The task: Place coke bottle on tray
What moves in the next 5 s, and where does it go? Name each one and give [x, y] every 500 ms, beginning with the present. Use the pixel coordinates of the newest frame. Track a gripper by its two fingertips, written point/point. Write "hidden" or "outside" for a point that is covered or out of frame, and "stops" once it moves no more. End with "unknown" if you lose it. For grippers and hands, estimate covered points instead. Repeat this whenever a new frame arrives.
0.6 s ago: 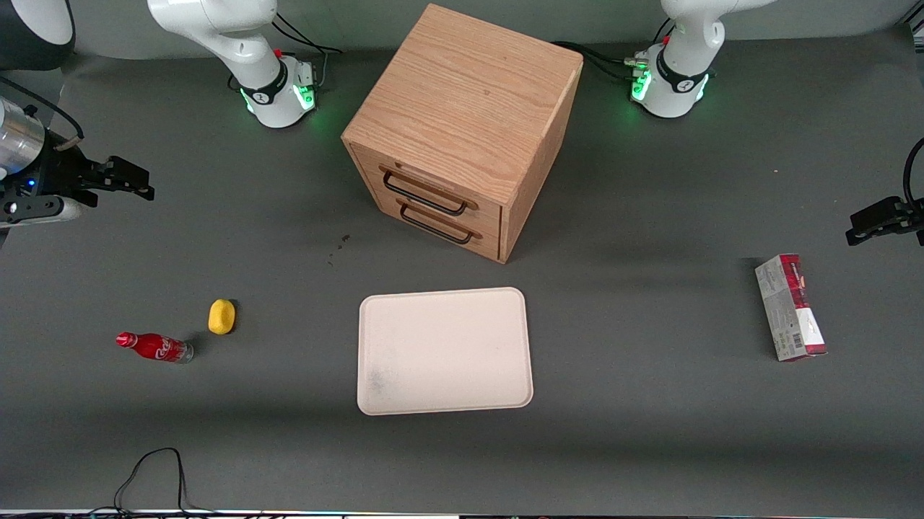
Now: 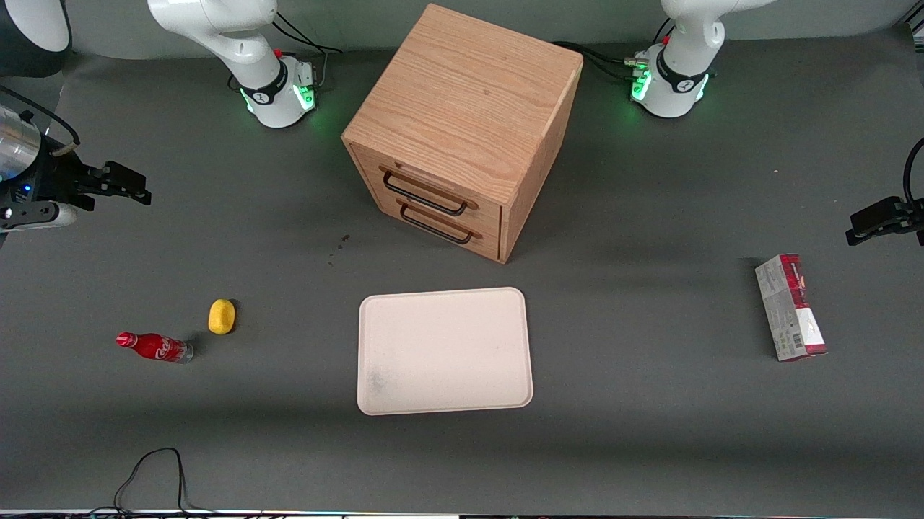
gripper: [97, 206]/[149, 201] [89, 213]/[142, 207] [77, 225]/[132, 221] [29, 249]/[85, 243] [5, 310]/[61, 303] [35, 317]/[87, 309] [82, 337]/[127, 330] [100, 341]/[143, 335] [106, 344]/[149, 338] [123, 343]/[142, 340] [126, 342]/[140, 340]

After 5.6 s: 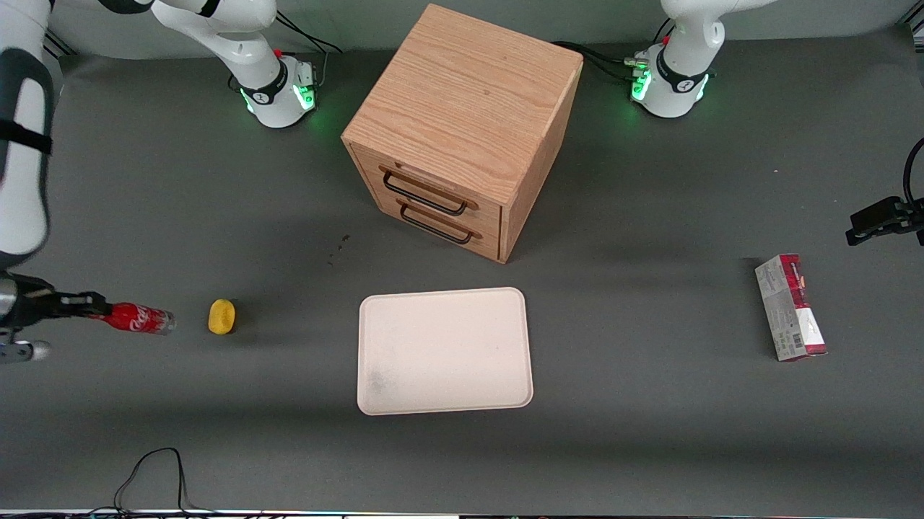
red coke bottle: [134, 317] [164, 317] [194, 317] [269, 345] [348, 376] [367, 376] stops
gripper: [95, 312]/[110, 310] [35, 265]/[54, 264] [103, 281]/[121, 282] [267, 347]/[281, 353] [333, 360]/[346, 367] [345, 362]/[359, 368] [347, 363]/[360, 370] [342, 358]/[378, 374] [339, 357]/[379, 375] [325, 345]/[367, 364] [259, 307]/[307, 319]

